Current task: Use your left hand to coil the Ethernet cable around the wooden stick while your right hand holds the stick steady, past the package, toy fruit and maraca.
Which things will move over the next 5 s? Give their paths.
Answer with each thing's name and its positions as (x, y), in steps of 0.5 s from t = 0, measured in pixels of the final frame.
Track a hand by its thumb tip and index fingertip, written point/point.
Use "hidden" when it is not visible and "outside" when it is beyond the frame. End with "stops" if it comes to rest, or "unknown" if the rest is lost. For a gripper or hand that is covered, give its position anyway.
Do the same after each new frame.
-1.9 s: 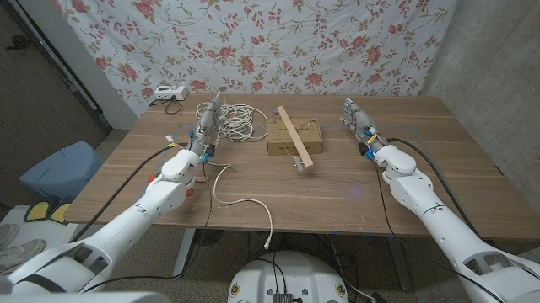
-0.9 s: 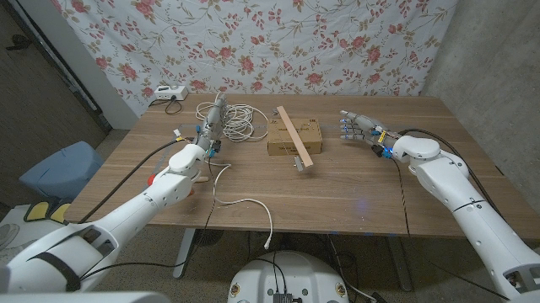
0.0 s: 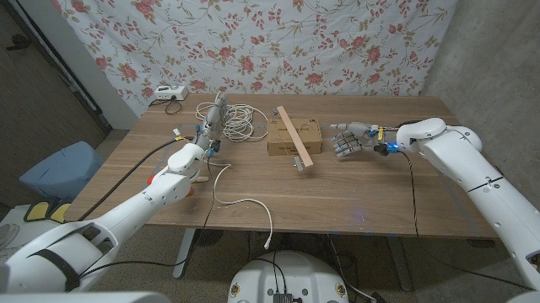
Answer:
wooden clip hanger: (294, 136) (294, 136) (294, 136) (294, 136) (293, 136) (292, 136) (292, 136) (292, 136) (293, 133) (300, 126) (305, 115)
right robot hand: (330, 126)/(332, 140) (323, 130)/(324, 145) (316, 133)/(316, 150) (306, 135)/(305, 154) (297, 137)/(298, 156) (291, 140)/(295, 157) (288, 144)/(295, 158) (291, 152)/(299, 161) (299, 156)/(305, 160) (306, 146)/(313, 146) (315, 131)/(321, 125)

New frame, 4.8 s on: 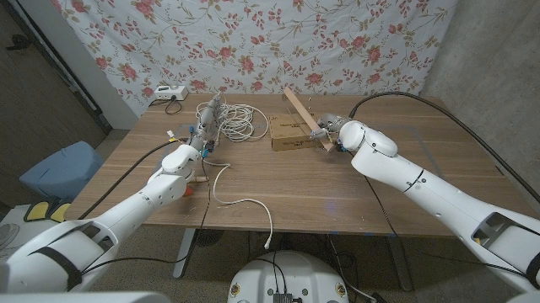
wooden clip hanger: (307, 118) (305, 109) (308, 100) (312, 95) (317, 91) (317, 88) stops
left robot hand: (218, 94)/(222, 100) (228, 96)/(228, 97) (236, 105)/(236, 98) (241, 114)/(245, 103) (248, 124)/(254, 109) (244, 131)/(253, 116) (236, 146)/(240, 128) (234, 157)/(233, 144) (233, 168)/(225, 159) (232, 177)/(218, 172) (233, 178)/(209, 172)
right robot hand: (311, 136)/(319, 132) (318, 126)/(325, 117) (323, 121)/(331, 110) (328, 119)/(337, 109) (332, 117)/(342, 107) stops

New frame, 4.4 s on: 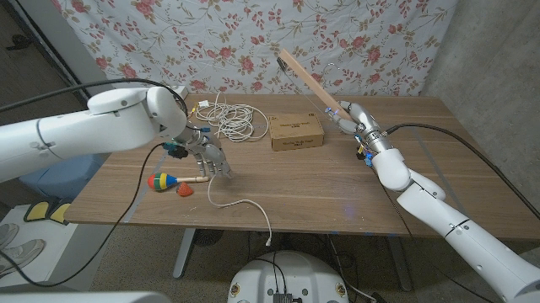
left robot hand: (231, 177)/(219, 172) (233, 178)/(210, 172) (235, 179)/(202, 173) (243, 171)/(195, 170) (235, 158)/(189, 167) (234, 165)/(189, 170) (233, 170)/(195, 172) (235, 168)/(197, 172) (231, 171)/(199, 175) (217, 180)/(199, 180) (207, 173)/(198, 173)

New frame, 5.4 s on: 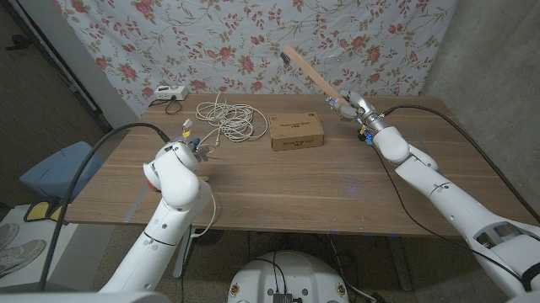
wooden clip hanger: (317, 78) (316, 75) (314, 73) (311, 75) (303, 83) (293, 91) (286, 96) (287, 93) (288, 88) (287, 85) (285, 84)
white Ethernet cable: (226, 134) (228, 130) (230, 120) (230, 115) (230, 112) stops
left robot hand: (210, 149)/(202, 156) (214, 121)/(207, 129) (204, 86)/(198, 92) (210, 63)/(207, 74) (216, 43)/(214, 55) (227, 24)/(224, 38) (244, 22)/(240, 35) (238, 25)/(232, 37) (227, 29)/(217, 40) (239, 35)/(230, 43) (246, 38)/(239, 45)
right robot hand: (329, 102)/(341, 93) (328, 100)/(340, 91) (327, 99)/(339, 90) (326, 100)/(337, 91) (322, 106)/(333, 95) (316, 111)/(323, 99) (310, 114)/(317, 101) (311, 111)/(320, 99) (313, 108)/(325, 96) (312, 105)/(324, 94) (310, 104)/(322, 93)

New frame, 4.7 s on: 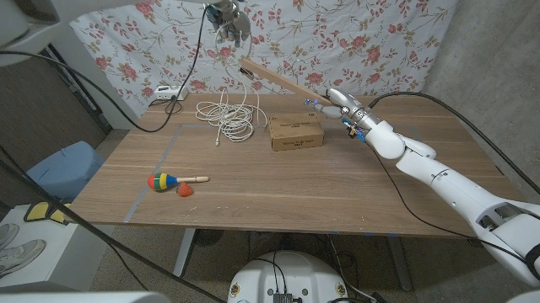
wooden clip hanger: (286, 84) (285, 83) (283, 82) (274, 81) (275, 79) (278, 77) (285, 72) (281, 69) (276, 66) (281, 62) (286, 60)
left robot hand: (246, 37)/(238, 45) (247, 39)/(239, 46) (247, 41)/(240, 47) (244, 44)/(236, 51) (252, 46)/(244, 52) (263, 47)/(255, 53) (250, 45)/(241, 51) (263, 45)/(255, 52) (284, 47)/(275, 53) (292, 45)/(284, 53) (293, 38)/(283, 48)
right robot hand: (310, 104)/(323, 93) (310, 104)/(322, 92) (308, 103)/(319, 92) (302, 103)/(312, 90) (303, 102)/(314, 89) (305, 100)/(317, 88) (313, 96)/(324, 84) (309, 94)/(320, 82) (303, 91)/(312, 78) (306, 88)/(311, 74) (309, 86)/(316, 74)

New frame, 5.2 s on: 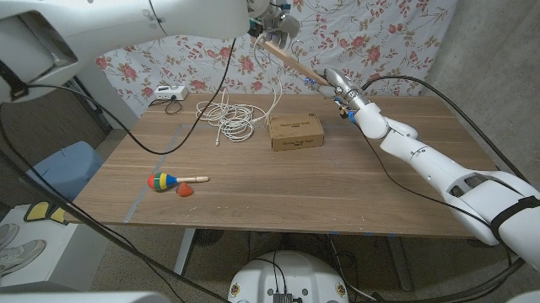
wooden clip hanger: (288, 60) (303, 51) (319, 35) (332, 30) (328, 28) (312, 28) (290, 47) (281, 74) (277, 92) (273, 98) (271, 99)
left robot hand: (294, 35)/(283, 46) (292, 45)/(283, 57) (280, 58)/(273, 72) (256, 66)/(252, 78) (240, 64)/(237, 78) (237, 59)/(235, 70) (243, 53)/(239, 65) (245, 42)/(240, 52) (249, 37)/(244, 47) (254, 28)/(248, 39) (262, 14)/(255, 25)
right robot hand: (310, 86)/(318, 74) (321, 78)/(330, 66) (334, 70)/(348, 61) (343, 68)/(357, 60) (337, 66)/(352, 56) (327, 67)/(341, 53) (318, 80)/(329, 63) (312, 93)/(319, 79) (307, 105)/(311, 90) (302, 110)/(305, 94) (299, 110)/(301, 96)

